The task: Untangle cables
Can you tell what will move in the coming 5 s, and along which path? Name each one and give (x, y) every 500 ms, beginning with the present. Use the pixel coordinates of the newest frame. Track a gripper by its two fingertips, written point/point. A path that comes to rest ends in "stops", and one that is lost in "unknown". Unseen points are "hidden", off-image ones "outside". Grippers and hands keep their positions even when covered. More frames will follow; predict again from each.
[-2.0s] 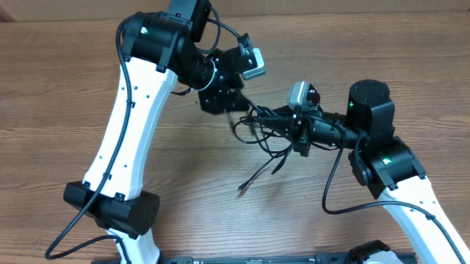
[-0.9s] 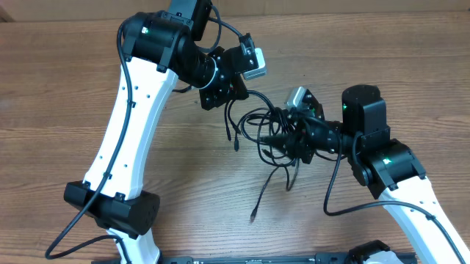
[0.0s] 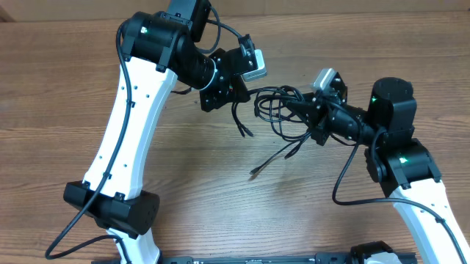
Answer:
tangled black cables: (278, 117) (280, 125) (282, 130) (282, 126) (281, 123) (278, 131) (280, 131) (280, 129) (271, 120) (260, 116) (261, 118)
robot's left gripper: (248, 99)/(248, 99) (253, 99)/(253, 99) (253, 99)/(253, 99) (250, 82)/(256, 120) (262, 74)/(267, 113) (287, 81)/(283, 123) (285, 102)/(285, 103) (285, 102)/(285, 102) (272, 105)/(272, 106) (254, 94)/(254, 94) (257, 102)/(257, 102)
robot's right gripper: (287, 100)/(288, 99) (281, 111)/(294, 89) (286, 102)/(288, 99) (288, 81)/(290, 78) (284, 89)/(285, 86) (280, 97)/(281, 94) (283, 94)/(284, 91) (275, 118)/(288, 76) (279, 107)/(299, 72) (302, 111)/(321, 79) (304, 105)/(318, 85)

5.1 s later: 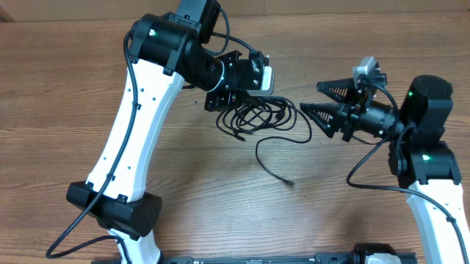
tangled black cables: (261, 119) (262, 120) (259, 123) (258, 118) (254, 109) (253, 104) (244, 103) (237, 106) (252, 111) (272, 117) (276, 128)
robot's left gripper: (259, 101)/(259, 101) (262, 101)/(262, 101) (262, 102)/(262, 102) (254, 94)/(254, 95) (241, 78)/(241, 78) (240, 62)/(240, 63) (219, 58)/(220, 58) (228, 81)/(228, 81) (241, 79)/(241, 80) (284, 111)/(284, 111) (286, 108)/(286, 109)
robot's right gripper: (303, 105)/(316, 87) (287, 108)/(288, 106) (288, 107)/(288, 107) (290, 103)/(290, 103) (291, 103)/(291, 103) (292, 105)/(292, 105) (292, 103)/(292, 103) (286, 103)/(304, 93) (288, 111)/(307, 80) (288, 101)/(295, 85) (282, 123)/(291, 91)

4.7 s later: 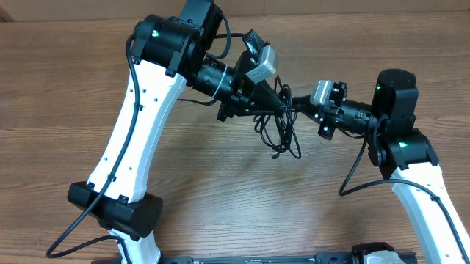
tangled black cables: (280, 120) (274, 133) (269, 142) (267, 141) (259, 148) (246, 159) (246, 152) stops
robot's left gripper: (285, 110)/(285, 110) (285, 109)/(285, 109) (286, 104)/(286, 104) (283, 97)/(281, 105) (277, 86)/(268, 131) (270, 87)/(259, 131) (271, 111)/(262, 147) (270, 126)/(267, 140) stops
robot's right gripper: (287, 103)/(287, 103) (284, 116)/(301, 76) (282, 130)/(285, 105) (290, 117)/(290, 117) (288, 126)/(288, 126) (265, 145)/(265, 145) (263, 132)/(263, 132) stops

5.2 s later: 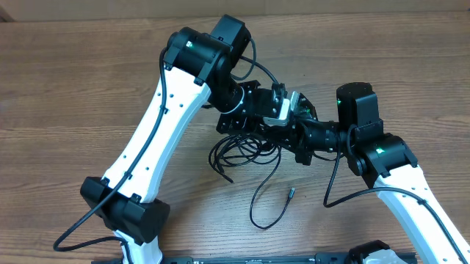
tangled black cables: (248, 154) (242, 144) (234, 135) (236, 135) (236, 145) (236, 147) (236, 147) (236, 147) (237, 145) (243, 137) (248, 129)
robot's left gripper: (266, 125)/(263, 138) (258, 117)/(256, 130) (256, 115)/(253, 128) (257, 115)/(255, 128) (260, 103)/(253, 142) (230, 80)/(241, 116) (211, 66)/(233, 94) (211, 66)/(234, 93) (211, 67)/(234, 94) (214, 67)/(237, 94) (216, 73)/(239, 99)
robot's right gripper: (264, 134)/(265, 134) (263, 133)/(264, 130) (262, 139)/(267, 124) (263, 145)/(280, 113) (264, 144)/(282, 112) (268, 142)/(291, 116) (258, 145)/(275, 150) (256, 135)/(271, 140) (255, 130)/(267, 136) (255, 131)/(260, 133) (253, 124)/(253, 124)

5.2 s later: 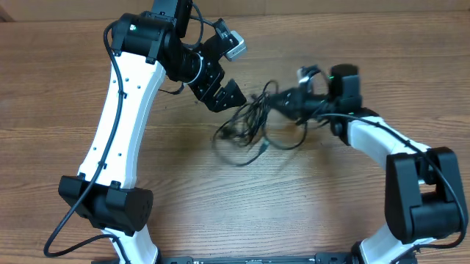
tangled black cables: (250, 126) (260, 125) (264, 131) (262, 137) (258, 140) (257, 140) (257, 140) (257, 140) (257, 140) (255, 141) (255, 143)
robot's left gripper: (224, 77)/(245, 102) (271, 92)/(277, 128) (268, 91)/(275, 127) (259, 90)/(268, 125) (256, 88)/(266, 124) (247, 88)/(259, 123) (250, 84)/(262, 120) (246, 83)/(258, 119) stops
robot's right gripper: (266, 100)/(266, 100) (272, 81)/(272, 81) (270, 92)/(270, 93) (276, 118)/(282, 126) (273, 118)/(280, 125) (278, 123)/(288, 128) (271, 138)/(284, 138) (268, 142)/(276, 141) (269, 139)/(276, 138) (265, 144)/(269, 144) (257, 152)/(257, 152)

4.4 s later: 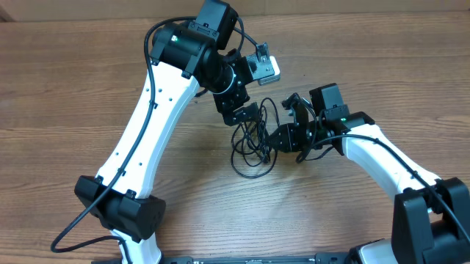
tangled black cables: (256, 140) (255, 142) (258, 148) (272, 161) (274, 163) (274, 163) (273, 163) (281, 158) (299, 148) (304, 145) (298, 146)
robot's left gripper: (245, 82)/(257, 118) (245, 82)/(257, 118) (245, 82)/(257, 118) (244, 82)/(257, 118) (244, 82)/(257, 118) (244, 82)/(257, 118) (244, 82)/(257, 118) (244, 82)/(257, 118) (244, 82)/(257, 118) (244, 82)/(257, 118) (248, 97)/(256, 133)
robot's right gripper: (268, 142)/(272, 142) (257, 152)/(257, 152) (271, 156)/(271, 156) (297, 130)/(297, 130) (289, 147)/(314, 138) (280, 162)/(296, 149) (283, 161)/(283, 160) (298, 141)/(298, 141) (320, 127)/(320, 127) (324, 125)/(324, 125) (319, 121)/(319, 121)

